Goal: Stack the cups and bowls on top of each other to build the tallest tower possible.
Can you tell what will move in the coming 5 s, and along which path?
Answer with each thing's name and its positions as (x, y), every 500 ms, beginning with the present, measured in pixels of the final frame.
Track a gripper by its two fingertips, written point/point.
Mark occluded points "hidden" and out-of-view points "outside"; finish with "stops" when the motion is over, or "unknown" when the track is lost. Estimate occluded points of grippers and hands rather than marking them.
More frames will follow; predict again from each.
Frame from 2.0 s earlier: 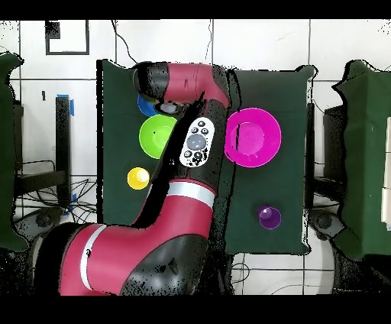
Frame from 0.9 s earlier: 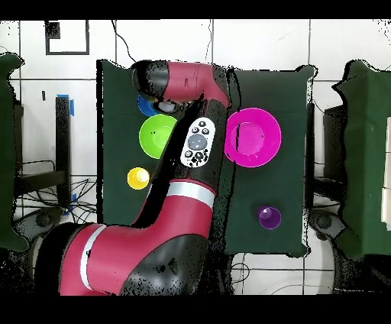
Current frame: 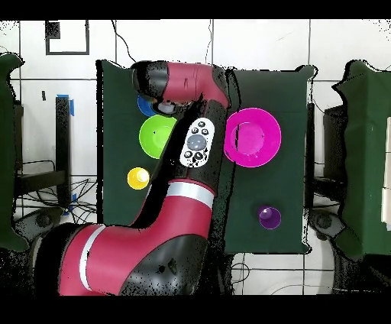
gripper: (188, 104)/(188, 104) (188, 107)/(188, 107) (186, 107)/(186, 107) (176, 109)/(187, 111) (176, 113)/(188, 115) (177, 112)/(189, 114) (177, 113)/(189, 115) (176, 115)/(187, 118) (174, 110)/(186, 113) (178, 112)/(191, 115) (180, 119)/(192, 121)

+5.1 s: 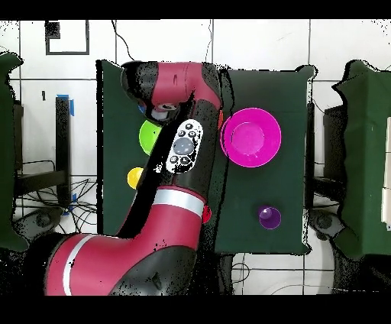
green bowl: (161, 137) (161, 137) (161, 137) (161, 137) (161, 137) (161, 137) (161, 137) (161, 137) (157, 137) (154, 137) (151, 136)
gripper: (180, 119)/(192, 121) (179, 119)/(190, 121) (175, 119)/(187, 121) (172, 118)/(183, 122) (162, 119)/(172, 124) (151, 125)/(160, 132) (149, 129)/(157, 137) (146, 132)/(154, 140) stops

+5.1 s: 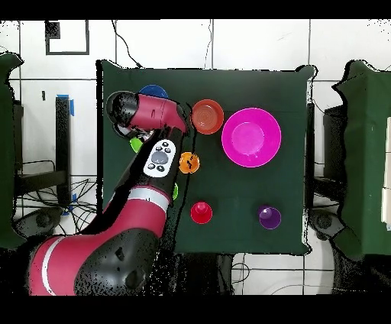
green bowl: (151, 136) (151, 136) (151, 136) (151, 136) (151, 136) (151, 136) (151, 136) (153, 137) (154, 139) (155, 140) (159, 139)
gripper: (145, 130)/(152, 138) (141, 129)/(148, 138) (140, 125)/(147, 134) (138, 117)/(146, 126) (138, 113)/(145, 122) (138, 111)/(145, 120) (141, 117)/(147, 125) (145, 123)/(145, 123) (143, 126)/(143, 126) (140, 133)/(140, 133) (143, 133)/(143, 133)

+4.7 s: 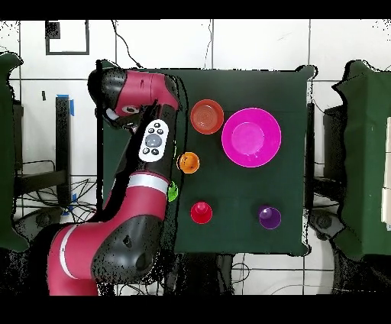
green bowl: (155, 140) (162, 138) (179, 132) (193, 126) (181, 117) (173, 106) (175, 94) (186, 96) (194, 101) (198, 102) (207, 103)
gripper: (140, 135)/(140, 135) (149, 131)/(149, 131) (167, 118)/(167, 118) (180, 111)/(180, 111) (171, 102)/(171, 102) (159, 88)/(159, 88) (164, 74)/(164, 74) (175, 76)/(175, 76) (183, 83)/(183, 83) (187, 83)/(187, 83) (196, 84)/(196, 84)

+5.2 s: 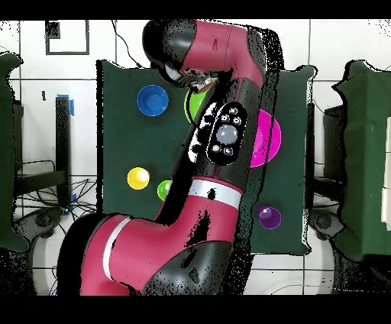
green bowl: (211, 104) (219, 106) (222, 103) (232, 94) (231, 94) (226, 99) (224, 100) (223, 96) (219, 94) (214, 96) (211, 99)
gripper: (202, 84)/(202, 84) (211, 85)/(211, 85) (213, 84)/(213, 84) (221, 73)/(221, 73) (220, 73)/(220, 73) (214, 80)/(214, 80) (213, 82)/(213, 82) (212, 74)/(212, 74) (207, 74)/(207, 74) (202, 77)/(202, 77) (198, 80)/(198, 80)

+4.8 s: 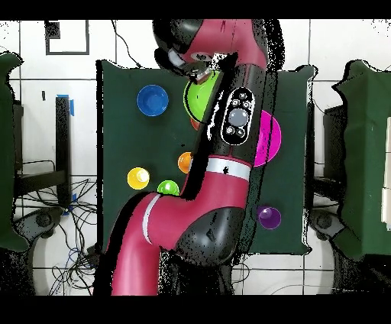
green bowl: (211, 98) (211, 100) (209, 100) (208, 99) (206, 99) (206, 100) (206, 101) (206, 102) (204, 103) (202, 105) (202, 105)
gripper: (199, 78)/(199, 78) (198, 82)/(198, 82) (198, 82)/(198, 82) (197, 81)/(197, 81) (195, 80)/(195, 80) (195, 80)/(195, 80) (195, 81)/(195, 81) (196, 81)/(196, 81) (194, 85)/(194, 85) (192, 87)/(192, 87) (193, 88)/(193, 88)

